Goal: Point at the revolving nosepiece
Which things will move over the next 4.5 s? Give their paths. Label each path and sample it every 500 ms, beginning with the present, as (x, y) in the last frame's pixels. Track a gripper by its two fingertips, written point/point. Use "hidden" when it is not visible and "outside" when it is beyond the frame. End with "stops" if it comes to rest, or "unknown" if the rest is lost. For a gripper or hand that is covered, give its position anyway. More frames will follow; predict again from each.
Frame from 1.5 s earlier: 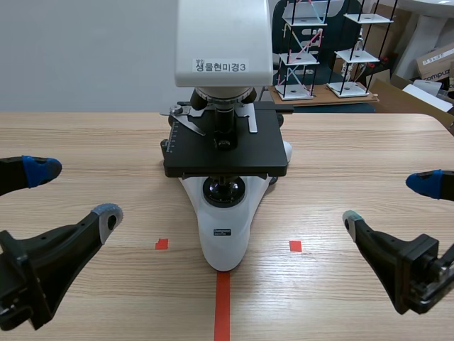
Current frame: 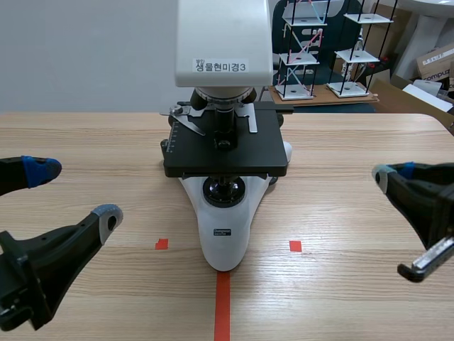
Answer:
robot's right gripper: (392, 172)/(392, 172) (384, 79)/(384, 79) (354, 91)/(354, 91) (336, 64)/(336, 64) (314, 68)/(314, 68) (308, 71)/(308, 71) stops

